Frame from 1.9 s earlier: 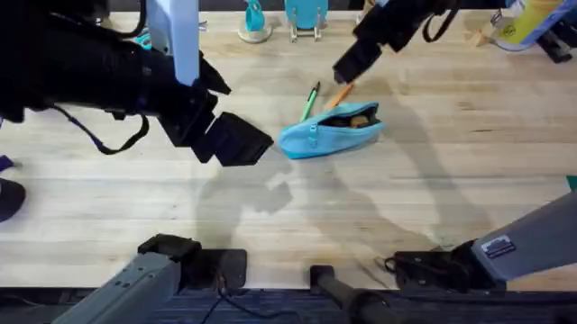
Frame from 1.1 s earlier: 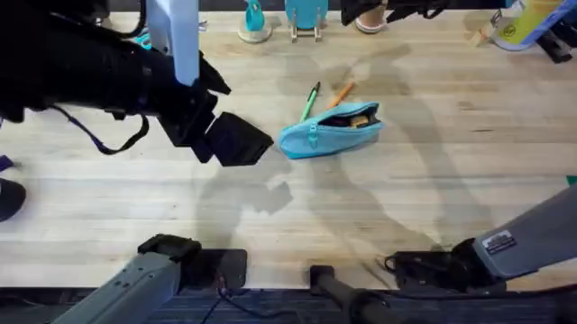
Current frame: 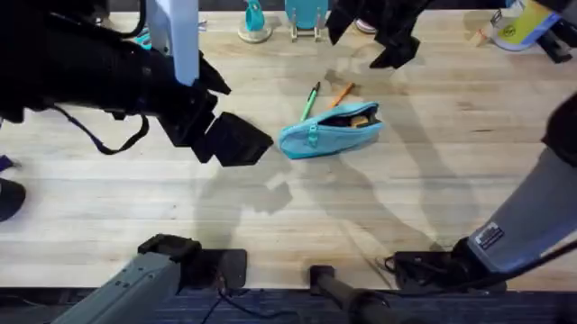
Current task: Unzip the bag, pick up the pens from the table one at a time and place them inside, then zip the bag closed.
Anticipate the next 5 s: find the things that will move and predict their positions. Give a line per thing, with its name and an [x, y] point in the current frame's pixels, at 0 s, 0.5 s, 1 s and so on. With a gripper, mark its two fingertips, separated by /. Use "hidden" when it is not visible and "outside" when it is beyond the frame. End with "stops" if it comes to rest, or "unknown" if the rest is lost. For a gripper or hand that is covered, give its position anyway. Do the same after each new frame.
orange pen: [334, 102] [334, 102] [334, 102] [334, 99] [334, 95] [334, 101] [335, 61] [347, 39] [356, 48] [360, 48] [363, 73]
robot's right gripper: [338, 41]/[372, 63] [330, 65]/[363, 81] [331, 76]/[362, 90] [335, 81]/[352, 88] [342, 84]/[342, 85] [345, 90]/[345, 90] [347, 46]/[347, 46] [361, 18]/[361, 18] [368, 29]/[369, 29] [372, 27]/[372, 27] [412, 20]/[413, 20]

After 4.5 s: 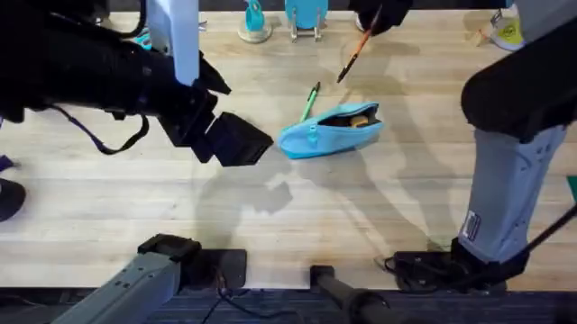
orange pen: [360, 48] [363, 73] [367, 99] [369, 114] [371, 112] [368, 112] [363, 114] [360, 117] [355, 115] [342, 119] [338, 127]
robot's right gripper: [372, 27]/[372, 27] [412, 20]/[413, 20] [402, 73]/[402, 73] [390, 104]/[390, 104] [399, 105]/[399, 105] [396, 109]/[396, 109] [391, 115]/[391, 115] [393, 115]/[393, 115] [384, 109]/[384, 110] [361, 112]/[361, 113] [350, 114]/[356, 124]

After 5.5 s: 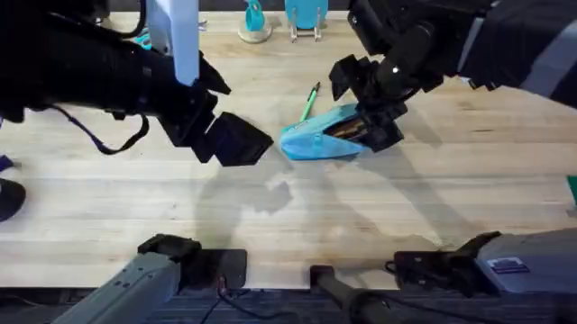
green pen: [308, 106] [308, 106] [308, 106] [308, 106] [308, 106] [308, 106] [308, 106] [308, 106] [308, 105] [307, 101] [308, 86]
robot's right gripper: [341, 100]/[363, 137] [346, 88]/[374, 124] [346, 60]/[389, 80] [340, 40]/[383, 52] [309, 52]/[349, 56] [300, 65]/[336, 70] [292, 82]/[327, 87] [294, 86]/[329, 92] [306, 90]/[318, 92] [313, 89]/[313, 89] [314, 70]/[314, 70]

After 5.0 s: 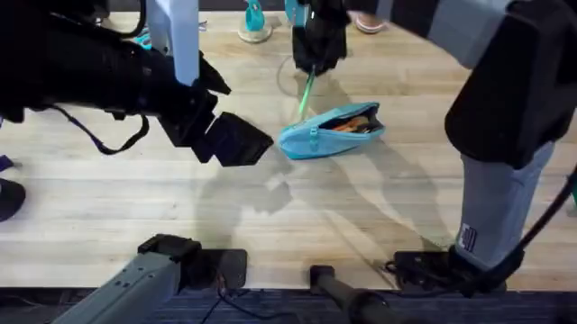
green pen: [308, 86] [335, 77] [357, 75] [389, 75] [450, 118] [447, 119] [391, 105] [359, 110] [353, 115] [347, 125] [345, 136]
robot's right gripper: [314, 70]/[314, 70] [336, 63]/[336, 63] [348, 55]/[348, 54] [389, 29]/[389, 29] [453, 82]/[454, 82] [435, 104]/[435, 104] [364, 82]/[364, 82] [343, 115]/[343, 115] [337, 125]/[337, 125] [336, 131]/[336, 131] [346, 148]/[327, 117]

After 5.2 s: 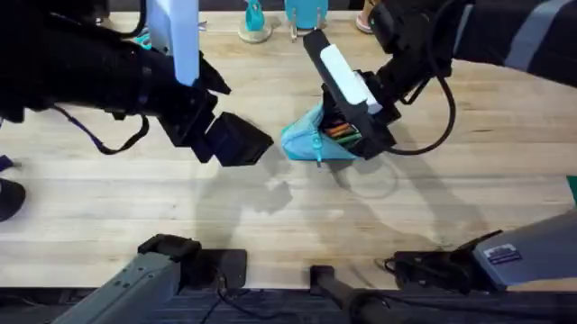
robot's left gripper: [231, 92]/[266, 133] [231, 92]/[266, 133] [217, 108]/[252, 147] [214, 111]/[249, 151] [210, 116]/[250, 166] [258, 131]/[285, 178] [265, 141]/[286, 188] [260, 148]/[280, 193] stops
robot's right gripper: [348, 150]/[327, 114] [342, 118]/[336, 73] [351, 127]/[361, 84] [356, 138]/[371, 99] [368, 121]/[388, 76] [363, 117]/[392, 80] [355, 101]/[397, 96] [328, 107]/[374, 118] [305, 127]/[358, 144] [285, 137]/[337, 150] [283, 145]/[333, 155]

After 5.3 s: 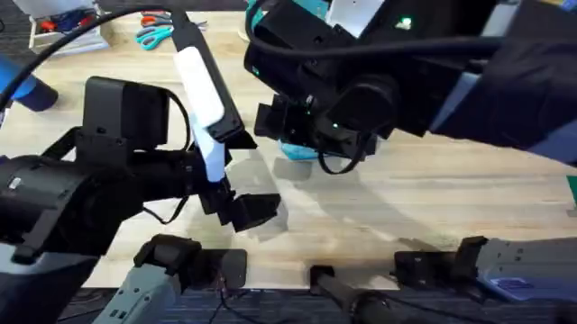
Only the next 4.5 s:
robot's right gripper: [281, 135]/[331, 147] [293, 142]/[340, 153] [341, 145]/[394, 152] [428, 105]/[487, 124] [341, 154]/[379, 150] [304, 167]/[341, 154] [288, 153]/[327, 144] [284, 145]/[320, 140] [299, 138]/[318, 138] [306, 138]/[312, 139]

